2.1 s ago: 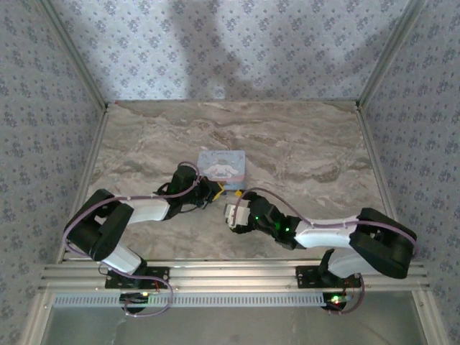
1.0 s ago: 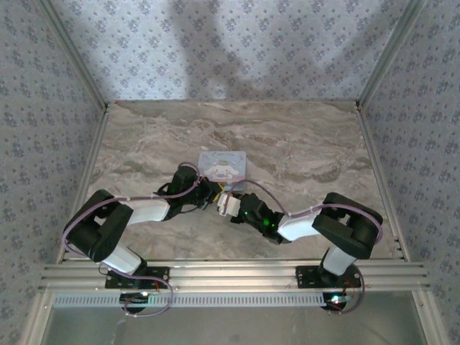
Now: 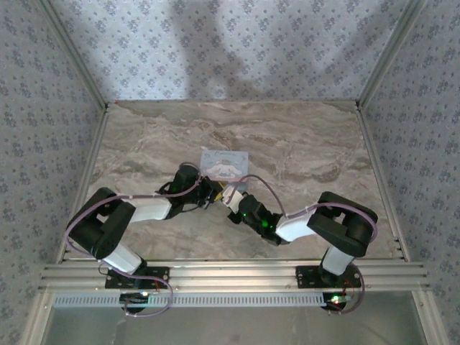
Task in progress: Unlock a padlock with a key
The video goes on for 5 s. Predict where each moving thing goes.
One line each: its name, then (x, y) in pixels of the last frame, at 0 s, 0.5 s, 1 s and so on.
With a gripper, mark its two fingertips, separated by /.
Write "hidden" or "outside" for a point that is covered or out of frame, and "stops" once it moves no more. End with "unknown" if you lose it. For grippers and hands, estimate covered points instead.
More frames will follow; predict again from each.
small silver key: hidden hidden (235, 199) (232, 201) (224, 201) stops
robot's left gripper: (223, 188)/(224, 187) (220, 192)/(226, 185) (196, 185)/(207, 172) (199, 177)/(211, 167) (203, 175)/(212, 168) (201, 179)/(211, 172) stops
robot's right gripper: (227, 197)/(228, 196) (231, 198)/(232, 198) (233, 202)/(233, 202) (234, 203)/(237, 203) (237, 195)/(246, 194) (234, 182)/(243, 181) (230, 193)/(239, 190) (226, 191)/(234, 189) (227, 191)/(231, 190) (229, 191)/(231, 191) (232, 191)/(233, 190)

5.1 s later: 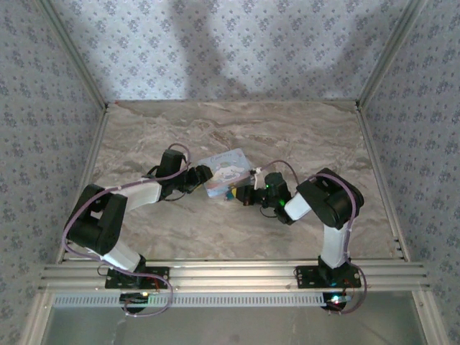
small blue padlock: (230, 194) (233, 190) (240, 187) (256, 196) (265, 229) stops
small silver key: (226, 199) (231, 195) (238, 190) (252, 201) (261, 234) (262, 237) (266, 236) stops
robot's left gripper: (201, 181)/(211, 174) (201, 181)/(211, 174) (194, 186)/(210, 175) (169, 169)/(188, 161) (159, 176)/(180, 167) (160, 176)/(181, 167) (163, 175)/(183, 167) (147, 158)/(171, 151) (122, 168)/(149, 162) (120, 174)/(147, 168) (122, 174)/(146, 168)
robot's right gripper: (234, 190)/(234, 190) (238, 187)/(238, 187) (246, 183)/(247, 183) (260, 194)/(260, 194) (267, 224)/(268, 224) (268, 226)/(268, 226) (267, 218)/(272, 218) (284, 179)/(295, 179) (314, 167)/(340, 172) (310, 169)/(335, 171) (306, 164)/(330, 165)

